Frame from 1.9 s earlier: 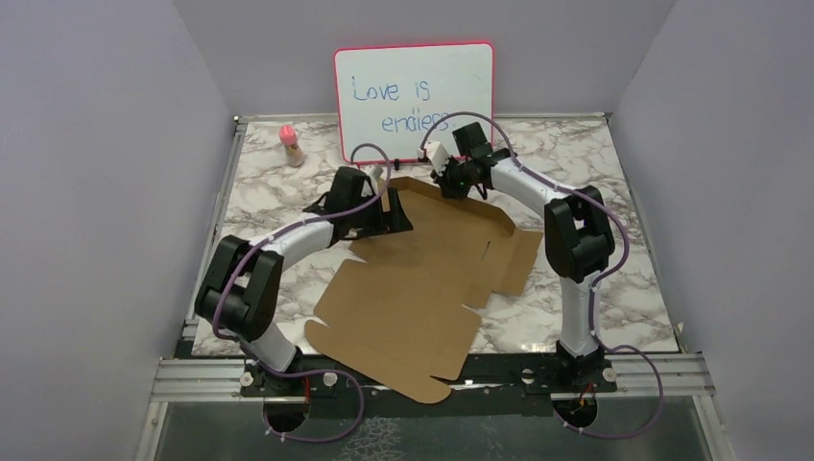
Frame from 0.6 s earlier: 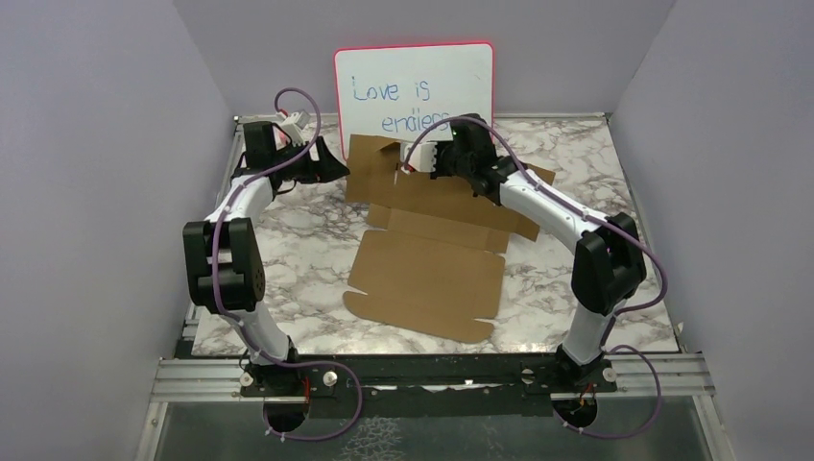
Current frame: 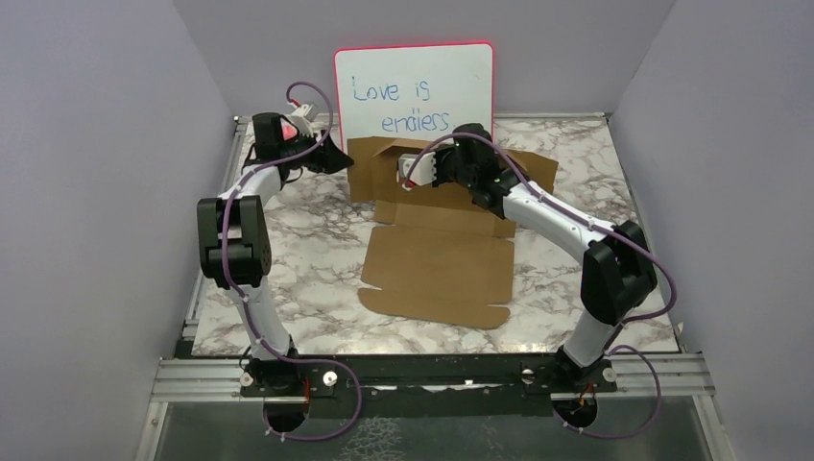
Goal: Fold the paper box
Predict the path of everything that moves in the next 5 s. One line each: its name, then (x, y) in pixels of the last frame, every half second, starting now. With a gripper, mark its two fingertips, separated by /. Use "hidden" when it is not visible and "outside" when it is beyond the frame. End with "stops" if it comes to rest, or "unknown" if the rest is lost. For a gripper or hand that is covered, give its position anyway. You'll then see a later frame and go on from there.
brown cardboard box: (443, 229) (443, 228) (452, 216) (454, 217) (450, 226) (448, 232) stops
robot's left gripper: (339, 156)/(353, 160) (357, 167)/(358, 167) (359, 176)/(360, 176) (361, 190)/(361, 190) (368, 198)/(369, 198) (381, 211)/(385, 211) (362, 198)/(382, 203) (323, 180)/(346, 182) (347, 190)/(367, 195) (369, 192)/(388, 201) (380, 188)/(399, 199)
robot's right gripper: (439, 147)/(439, 146) (437, 147)/(437, 147) (434, 137)/(434, 137) (430, 151)/(430, 151) (431, 159)/(431, 159) (432, 173)/(432, 172) stops

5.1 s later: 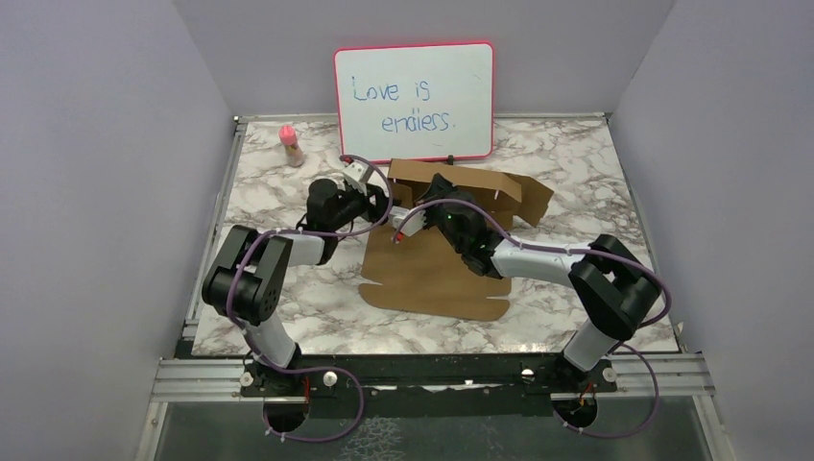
brown cardboard box: (446, 237) (445, 238) (444, 238) (442, 238) (441, 238) (440, 237) (438, 236) (435, 236) (433, 239) (432, 245) (432, 246)
robot's left gripper: (381, 187)/(400, 199) (382, 184)/(401, 194) (384, 181)/(399, 188) (386, 180)/(397, 183) (385, 181)/(393, 182) (383, 182)/(390, 182) (376, 181)/(386, 180) (375, 180)/(384, 178) (355, 193)/(376, 187) (335, 209)/(364, 201) (316, 196)/(348, 185)
robot's right gripper: (433, 177)/(433, 176) (433, 178)/(433, 177) (433, 177)/(433, 177) (433, 178)/(433, 177) (432, 178)/(432, 178) (432, 179)/(432, 178) (430, 179)/(430, 179) (429, 177)/(429, 177) (421, 181)/(420, 179) (419, 189)/(419, 179) (419, 202)/(422, 179)

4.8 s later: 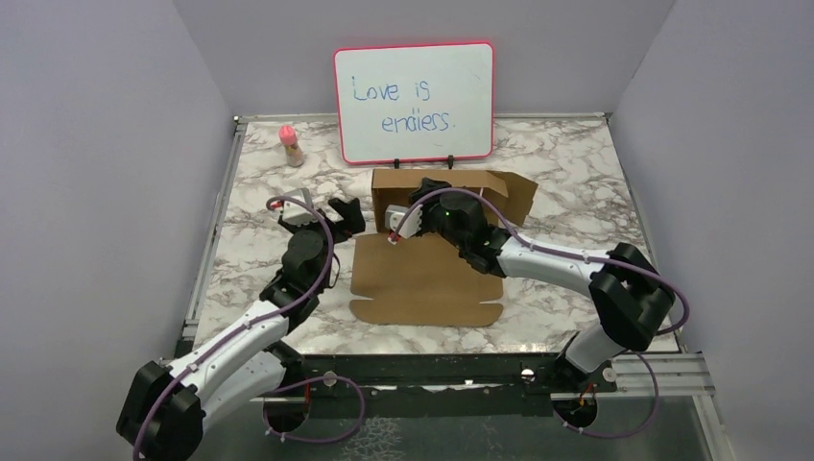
brown cardboard box: (432, 246) (432, 246) (432, 246) (432, 246) (432, 246) (432, 247) (431, 246) (431, 247) (427, 249) (418, 253) (414, 257)
robot's left gripper: (321, 208)/(355, 198) (332, 181)/(360, 171) (356, 184)/(377, 175) (365, 187)/(376, 181) (370, 182)/(374, 179) (369, 188)/(373, 186) (364, 198)/(376, 190) (360, 178)/(377, 169) (365, 186)/(377, 178) (347, 199)/(362, 191) (320, 186)/(348, 180)
robot's right gripper: (421, 197)/(422, 179) (417, 206)/(426, 178) (417, 186)/(444, 162) (431, 180)/(463, 165) (438, 179)/(470, 168) (438, 179)/(470, 169) (456, 170)/(487, 167) (469, 169)/(497, 173) (458, 178)/(472, 182) (443, 182)/(453, 185) (445, 181)/(466, 180)

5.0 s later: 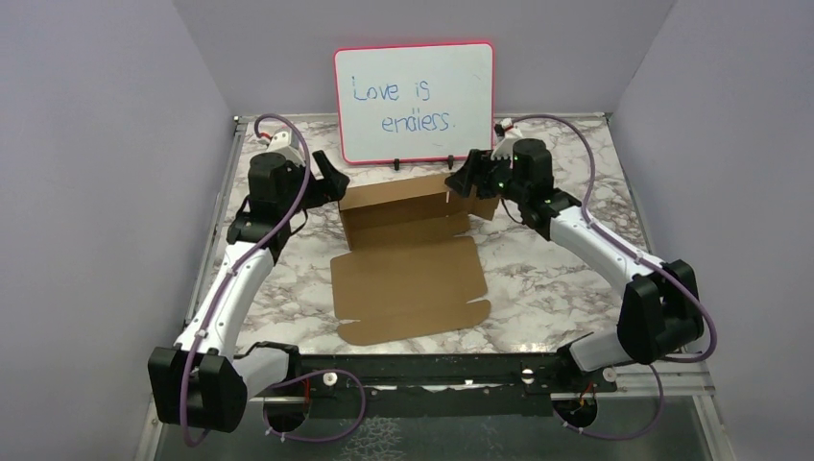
brown cardboard box: (413, 257) (413, 257) (413, 257) (411, 257) (397, 257) (384, 258) (383, 257) (381, 256) stops
robot's left gripper: (319, 184)/(347, 178) (361, 191)/(393, 195) (405, 206)/(436, 216) (414, 235)/(442, 247) (415, 235)/(442, 248) (421, 237)/(447, 252) (423, 229)/(451, 242) (421, 227)/(441, 235) (412, 229)/(431, 233) (404, 231)/(421, 234) (402, 234)/(426, 238)
robot's right gripper: (447, 180)/(469, 177) (481, 177)/(504, 168) (486, 186)/(505, 178) (485, 189)/(488, 187) (474, 202)/(476, 201) (469, 210)/(473, 208) (468, 210)/(472, 207) (468, 209)/(471, 207) (468, 210)/(471, 208) (466, 210)/(472, 205) (481, 172)/(494, 166)

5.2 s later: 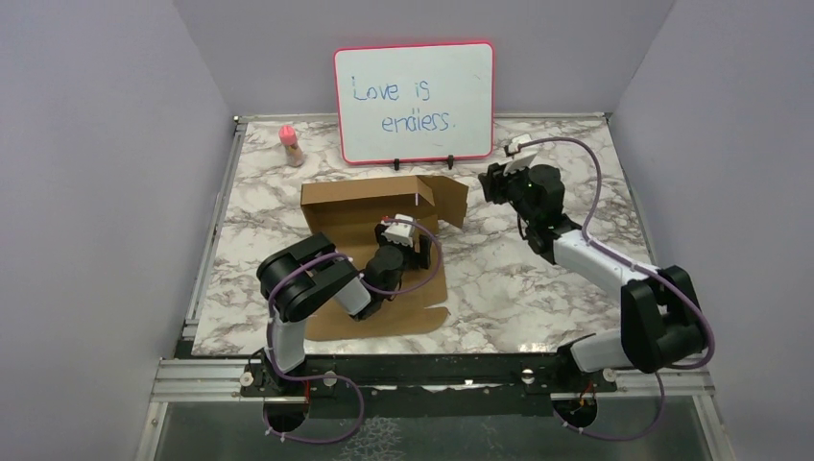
brown cardboard box: (376, 255) (376, 255) (376, 255) (375, 255) (369, 258) (365, 260) (358, 262) (354, 264) stops
robot's left gripper: (403, 232)/(430, 238) (410, 222)/(440, 234) (410, 225)/(438, 237) (410, 227)/(429, 232) (404, 233)/(420, 236) (406, 236)/(421, 240) (405, 242)/(421, 246) (398, 242)/(418, 247) (389, 237)/(412, 242) (364, 211)/(395, 217) (300, 181)/(341, 181)
robot's right gripper: (480, 174)/(495, 169) (467, 182)/(483, 174) (455, 199)/(468, 190) (449, 207)/(461, 199) (442, 213)/(452, 203) (430, 219)/(435, 206) (424, 226)/(428, 213) stops

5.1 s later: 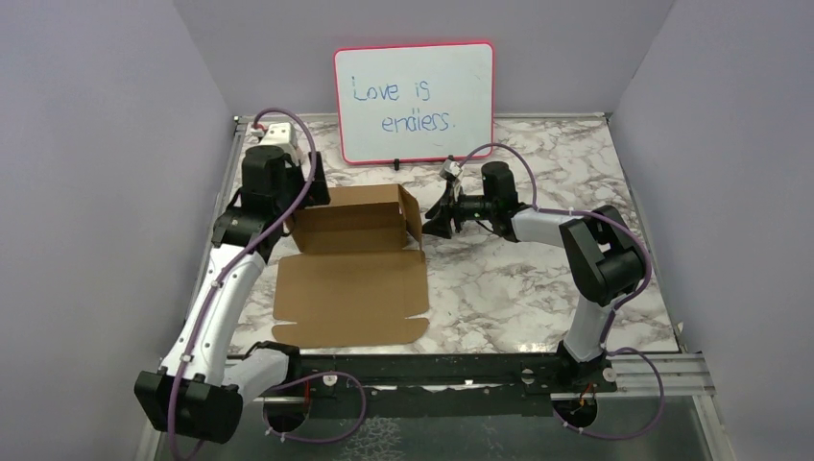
brown cardboard box: (352, 265) (352, 265) (352, 265) (358, 263) (371, 257) (380, 255) (395, 266) (398, 272) (398, 273) (399, 274) (402, 267)
robot's left gripper: (282, 186)/(324, 182) (274, 203)/(310, 195) (285, 202)/(319, 196) (293, 202)/(326, 198) (301, 203)/(331, 201) (307, 205)/(336, 204) (303, 190)/(335, 187) (315, 171)/(346, 169) (366, 181)/(391, 181) (376, 196)/(396, 194) (381, 199)/(400, 197)
robot's right gripper: (419, 230)/(423, 217) (419, 230)/(423, 216) (413, 233)/(417, 218) (401, 229)/(408, 211) (398, 213)/(408, 195) (405, 199)/(411, 191) (408, 201)/(412, 196) (402, 208)/(406, 202) (402, 209)/(406, 203) (405, 207)/(409, 202) (412, 200)/(417, 195)

